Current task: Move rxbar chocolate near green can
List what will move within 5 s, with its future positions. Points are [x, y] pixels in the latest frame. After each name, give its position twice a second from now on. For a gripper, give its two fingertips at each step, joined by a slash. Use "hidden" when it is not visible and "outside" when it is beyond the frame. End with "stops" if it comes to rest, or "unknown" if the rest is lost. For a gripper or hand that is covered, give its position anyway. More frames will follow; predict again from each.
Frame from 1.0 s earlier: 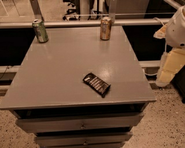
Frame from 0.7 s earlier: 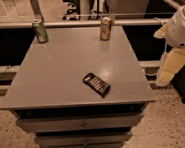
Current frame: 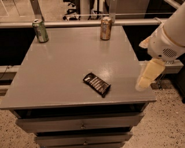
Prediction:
black rxbar chocolate bar: [97, 85] [97, 85] [97, 85] [97, 85] [97, 85] [96, 86] [98, 80] [100, 72] [100, 70] [89, 56] [80, 46]
robot gripper with yellow fingers: [140, 88]/[140, 45] [118, 92]/[124, 54] [105, 97]/[112, 61] [99, 100]/[106, 67] [95, 97]/[99, 76] [95, 93]/[98, 78] [97, 85]/[99, 73] [99, 78]/[101, 66] [99, 75]/[101, 63] [88, 61]/[91, 50] [79, 51]/[81, 40]

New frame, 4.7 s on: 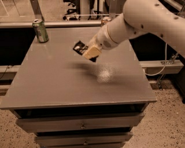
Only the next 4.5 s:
black rxbar chocolate bar: [86, 51] [77, 43] [68, 34] [63, 34] [58, 36] [55, 38] [56, 40] stops
robot gripper with yellow fingers: [85, 57]/[87, 46] [75, 48]/[78, 37] [66, 38]/[69, 29] [61, 39]/[64, 29] [56, 40]/[59, 31] [53, 42]/[57, 32] [53, 42]/[57, 33] [53, 45]/[58, 32] [58, 47]/[67, 28] [63, 48]/[76, 25]

